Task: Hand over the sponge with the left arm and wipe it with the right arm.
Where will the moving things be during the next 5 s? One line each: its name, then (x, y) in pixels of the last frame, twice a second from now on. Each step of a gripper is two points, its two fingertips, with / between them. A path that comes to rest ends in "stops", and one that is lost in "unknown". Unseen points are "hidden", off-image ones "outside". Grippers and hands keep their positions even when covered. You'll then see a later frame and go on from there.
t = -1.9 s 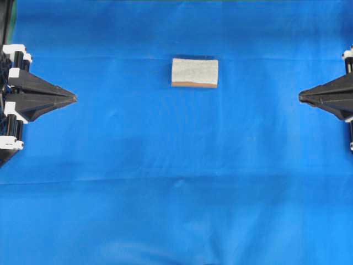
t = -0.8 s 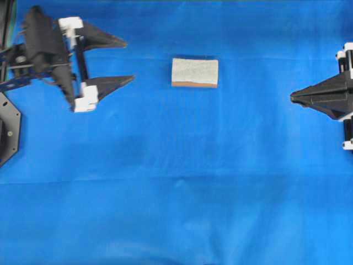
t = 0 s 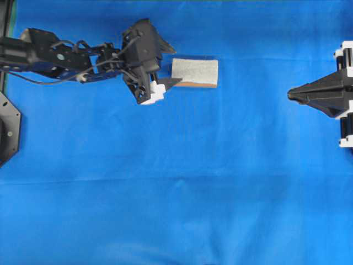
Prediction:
grey and orange sponge: (195, 73) (195, 73) (194, 72) (193, 71) (197, 107) (199, 131) stops
robot's left gripper: (176, 48)/(185, 84) (183, 54)/(190, 88) (183, 56)/(189, 85) (182, 57)/(185, 70) (187, 100)/(187, 116) (187, 122)/(187, 137) (187, 121)/(187, 137) (187, 121)/(187, 137) stops
robot's right gripper: (294, 101)/(293, 89) (291, 96)/(291, 84) (290, 96)/(290, 84) (288, 96)/(288, 84) (285, 98)/(284, 86) (275, 98)/(275, 87) (244, 115)/(243, 95) (209, 137)/(209, 96) (197, 142)/(200, 103) (197, 151)/(201, 114) (197, 145)/(200, 116)

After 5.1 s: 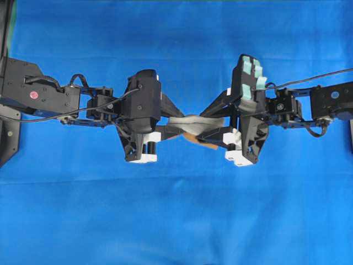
grey and orange sponge: (197, 130) (197, 130) (203, 132) (198, 135) (197, 123) (195, 110) (194, 97) (189, 136) (190, 109) (192, 103) (190, 147)
robot's left gripper: (185, 124)/(184, 136) (179, 108)/(177, 150) (140, 103)/(138, 145) (132, 100)/(129, 143) stops
robot's right gripper: (198, 143)/(201, 114) (202, 145)/(204, 116) (210, 149)/(211, 120) (204, 151)/(206, 123) (195, 151)/(198, 126) (194, 128)/(199, 104) (195, 110)/(202, 87) (193, 163)/(194, 136) (192, 124)/(198, 100) (195, 120)/(201, 96) (196, 169)/(198, 143)

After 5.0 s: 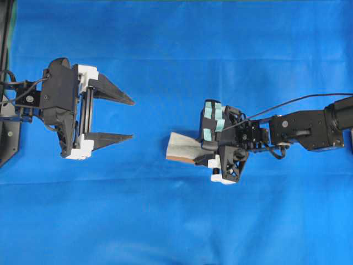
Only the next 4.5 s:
grey and orange sponge: (190, 149) (192, 125) (192, 121) (192, 121) (192, 121) (193, 121) (199, 123) stops
robot's left gripper: (133, 99)/(131, 142) (133, 101)/(130, 144) (134, 101)/(130, 144) (134, 101)/(130, 144) (134, 101)/(130, 144) (134, 101)/(130, 144) (134, 101)/(130, 144) (134, 101)/(130, 145) (106, 89)/(101, 136) (64, 88)/(56, 136)
robot's right gripper: (196, 169)/(198, 143) (196, 135)/(200, 111) (196, 133)/(200, 110) (194, 141)/(199, 109) (192, 137)/(197, 103) (192, 136)/(197, 102) (189, 131)/(194, 95) (191, 129)/(196, 91) (239, 122)/(242, 79) (307, 118)/(306, 73)

